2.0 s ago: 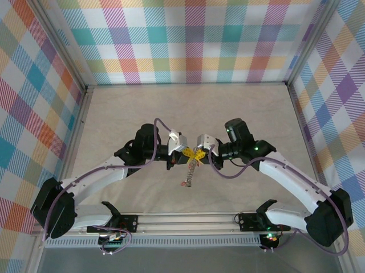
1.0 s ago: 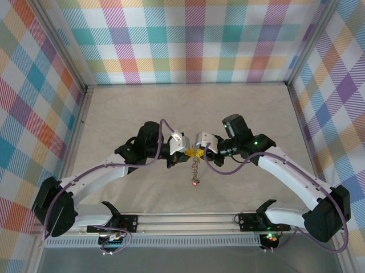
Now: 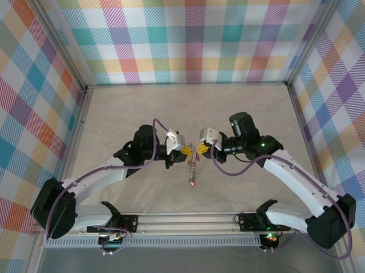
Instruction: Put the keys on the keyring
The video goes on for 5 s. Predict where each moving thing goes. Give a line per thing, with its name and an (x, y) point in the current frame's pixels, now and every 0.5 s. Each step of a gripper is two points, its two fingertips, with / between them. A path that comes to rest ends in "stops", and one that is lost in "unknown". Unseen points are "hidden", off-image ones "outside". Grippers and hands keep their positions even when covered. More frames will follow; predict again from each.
large metal keyring disc: (192, 162) (192, 160) (193, 158) (194, 156) (194, 155) (194, 153) (196, 156) (194, 157) (196, 157) (198, 158) (198, 159)
key with red tag: (192, 184) (195, 181) (192, 180) (188, 179) (191, 177) (193, 175) (198, 180) (192, 181) (192, 180) (195, 179) (196, 181)
key with red tag: (193, 182) (195, 180) (193, 179) (190, 179) (192, 176) (193, 173) (197, 177) (193, 178) (193, 177) (195, 177) (197, 179)
key with red tag: (197, 156) (192, 158) (194, 154) (197, 151) (197, 150) (196, 149) (196, 153) (195, 153) (197, 153) stops
robot's left gripper: (191, 153)/(191, 153) (191, 152)/(191, 152) (193, 149)/(193, 150) (195, 144)/(195, 144) (195, 142)/(195, 142) (195, 143)/(195, 143) (195, 147)/(195, 147) stops

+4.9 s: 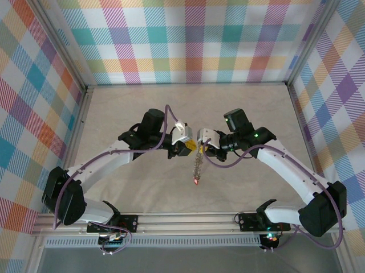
key with red tag: (196, 181) (196, 181) (196, 181) (199, 181) (198, 181) (194, 178) (191, 178) (189, 177) (187, 176) (191, 176) (186, 180)

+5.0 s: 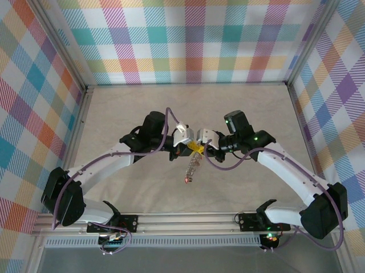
key with red tag: (186, 180) (191, 179) (196, 179) (200, 179) (200, 179) (189, 175) (194, 176) (204, 180) (202, 182) (196, 181) (186, 173)
key with red tag: (190, 179) (193, 178) (196, 177) (199, 177) (199, 177) (188, 173) (194, 175) (205, 179) (203, 179) (197, 177) (185, 171)
key with red tag: (197, 155) (198, 155) (198, 155) (199, 154) (198, 154) (197, 153) (194, 156) (192, 158) (191, 157) (190, 157) (197, 152)
robot's right gripper: (199, 151)/(199, 151) (200, 150)/(200, 150) (200, 153)/(201, 146) (203, 150)/(204, 146) (203, 151)/(203, 146) (200, 150)/(200, 150) (199, 149)/(200, 146) (203, 151)/(204, 145) (205, 155)/(206, 147) (205, 155)/(207, 144) (205, 150)/(208, 140)

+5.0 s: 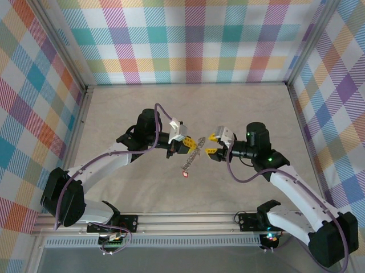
large metal keyring disc: (194, 154) (197, 152) (196, 153) (198, 156) (198, 157) (197, 157) (196, 156) (195, 152) (191, 148) (191, 143) (184, 144)
key with red tag: (185, 173) (190, 172) (192, 174) (200, 176) (200, 175) (199, 177) (199, 175) (196, 169) (191, 168) (191, 163) (184, 165)
key with red tag: (185, 171) (190, 169) (191, 173) (200, 176) (203, 174) (199, 176) (198, 174) (195, 167) (189, 165) (189, 160) (184, 162)
key with red tag: (197, 152) (200, 150) (201, 148) (202, 147) (201, 147) hidden hidden hidden (194, 125) (193, 125) (186, 141)
robot's left gripper: (196, 146)/(196, 146) (196, 145)/(196, 145) (197, 143)/(197, 143) (197, 143)/(197, 143) (196, 144)/(196, 145) (194, 146)/(194, 146) (193, 144)/(193, 144) (193, 140)/(193, 140) (186, 135)/(189, 141) (138, 123)/(157, 127) (112, 139)/(131, 130)
robot's right gripper: (205, 150)/(208, 139) (203, 158)/(205, 148) (197, 153)/(199, 148) (199, 146)/(199, 145) (201, 149)/(202, 148) (201, 146)/(201, 145) (206, 144)/(206, 143) (205, 132)/(204, 132) (199, 123)/(198, 122) (196, 120)/(196, 120) (188, 127)/(188, 126)

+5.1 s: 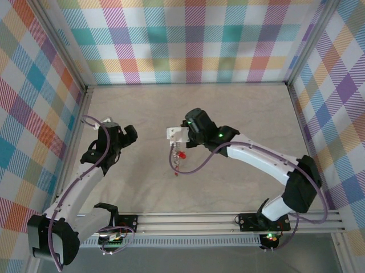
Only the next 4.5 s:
large metal keyring disc: (177, 149) (160, 155) (171, 157) (178, 159) stops
key with red tag: (176, 172) (155, 171) (161, 175) (165, 178) stops
key with red tag: (177, 168) (162, 170) (163, 157) (164, 149) stops
key with red tag: (181, 154) (163, 151) hidden hidden (202, 155) stops
robot's left gripper: (111, 140)/(130, 130) (109, 145)/(128, 136) (109, 145)/(129, 137) (106, 141)/(126, 134) (105, 139)/(126, 135) (113, 133)/(134, 132) (118, 135)/(138, 135) stops
robot's right gripper: (181, 130)/(181, 129) (167, 141)/(167, 140) (188, 152)/(188, 152) (205, 158)/(205, 157) (211, 157)/(212, 153) (222, 141)/(238, 127) (234, 140)/(253, 135) (239, 130)/(258, 128) stops

